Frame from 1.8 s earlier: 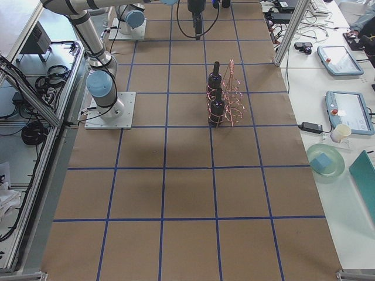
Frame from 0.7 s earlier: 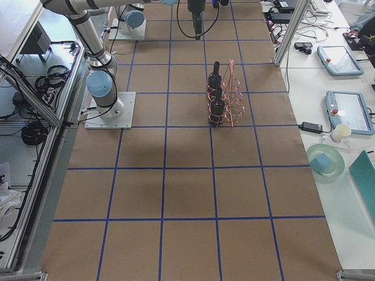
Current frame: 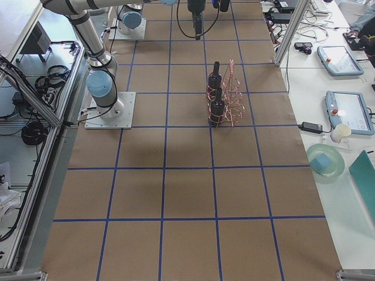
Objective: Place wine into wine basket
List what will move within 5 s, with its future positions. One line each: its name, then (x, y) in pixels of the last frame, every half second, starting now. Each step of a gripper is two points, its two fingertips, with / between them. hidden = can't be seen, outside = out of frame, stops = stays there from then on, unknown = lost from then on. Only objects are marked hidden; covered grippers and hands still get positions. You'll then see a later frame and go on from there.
dark wine bottle: (225, 2) (224, 8) (221, 15) (215, 21) (207, 26) (205, 28) (203, 29) stops
robot's left gripper: outside outside outside (215, 4)/(216, 7) (208, 8)/(209, 11) (207, 11)/(207, 14) (205, 11)/(206, 14) (203, 12)/(203, 15) (202, 12)/(203, 16) outside/(206, 2) outside

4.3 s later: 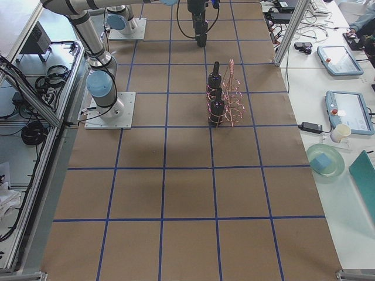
robot's left gripper: (203, 2)/(204, 10) outside outside outside outside outside stops
robot's right gripper: (196, 30)/(198, 41) (196, 30)/(198, 41) (196, 30)/(198, 41) (196, 29)/(198, 41) (196, 29)/(198, 41) (197, 29)/(199, 41) (207, 26)/(208, 38) (212, 13)/(211, 23) (205, 7)/(202, 16) (200, 7)/(197, 16) (202, 10)/(199, 19)

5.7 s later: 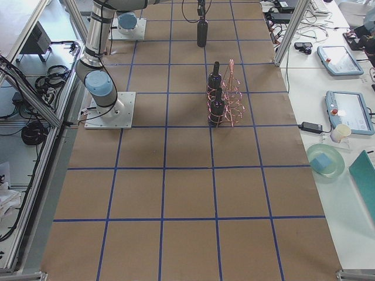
dark wine bottle: (202, 32) (202, 31) (201, 38) (200, 47) (199, 64) (203, 73) (210, 75) (217, 78) (220, 82) (218, 87) (217, 92)
robot's right gripper: (204, 16)/(202, 21) (203, 17)/(202, 20) (205, 16)/(204, 19) (200, 31)/(200, 34) (200, 48)/(200, 51) (202, 58)/(204, 62) (212, 57)/(215, 61) (221, 61)/(223, 65) (223, 64)/(225, 68) (220, 70)/(222, 74) (219, 76)/(221, 80)

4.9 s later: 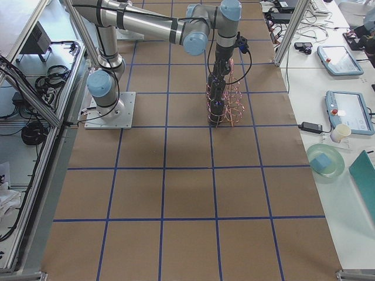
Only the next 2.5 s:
robot's right gripper: (219, 75)/(221, 80) (219, 75)/(222, 81) (217, 57)/(223, 69) (203, 33)/(206, 45) (198, 25)/(200, 36) (197, 23)/(197, 35)

